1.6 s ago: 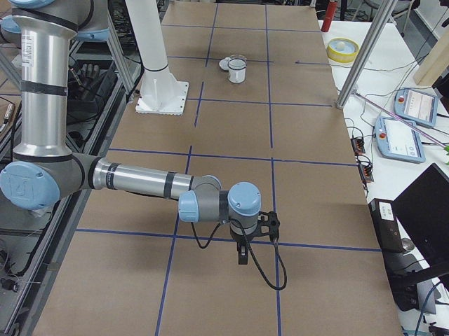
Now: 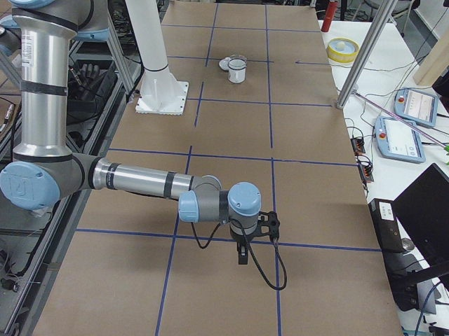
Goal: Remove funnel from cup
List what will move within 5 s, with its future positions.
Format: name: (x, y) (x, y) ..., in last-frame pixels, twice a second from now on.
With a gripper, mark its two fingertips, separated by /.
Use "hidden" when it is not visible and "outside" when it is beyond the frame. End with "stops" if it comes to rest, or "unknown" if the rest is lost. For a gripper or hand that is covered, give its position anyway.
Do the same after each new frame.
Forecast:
clear glass funnel: (237, 62) (237, 62) (237, 62) (237, 62) (237, 62) (237, 62) (251, 57) (266, 51) (277, 55) (286, 64) (291, 70)
robot's left gripper: outside (269, 12)/(265, 17) (255, 43)/(254, 48) (240, 61)/(241, 69) (237, 68)/(237, 74) (236, 69)/(236, 70) (242, 51)/(242, 51) (270, 46)/(270, 46) (293, 52)/(293, 52) (297, 63)/(298, 62) (294, 66)/(299, 63)

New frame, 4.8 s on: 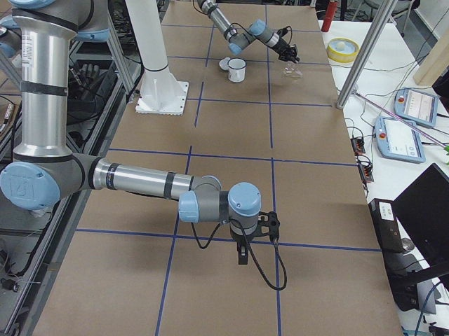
robot's left gripper: (295, 66)/(298, 64) (291, 60)/(300, 56) (272, 43)/(278, 44) (253, 28)/(254, 34) (238, 39)/(237, 45) (228, 51)/(226, 58) (229, 56)/(227, 63) (229, 59)/(227, 66) stops

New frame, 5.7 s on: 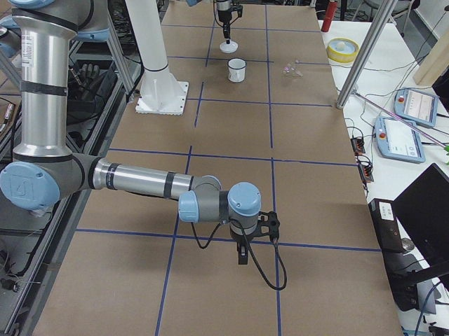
white lid with knob: (229, 46) (230, 54) (232, 56) (234, 58) (236, 59) stops
robot's left gripper: (228, 45)/(228, 48) (230, 52)/(230, 55) (231, 55)/(231, 58) (234, 57)/(234, 60) (237, 58)/(237, 61) (239, 59)/(239, 63) (238, 58)/(238, 61) stops

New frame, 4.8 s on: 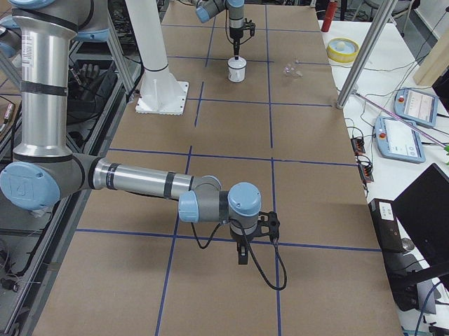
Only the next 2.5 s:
robot's left gripper: (237, 58)/(236, 63) (244, 45)/(241, 52) (260, 13)/(255, 20) outside/(253, 2) outside outside

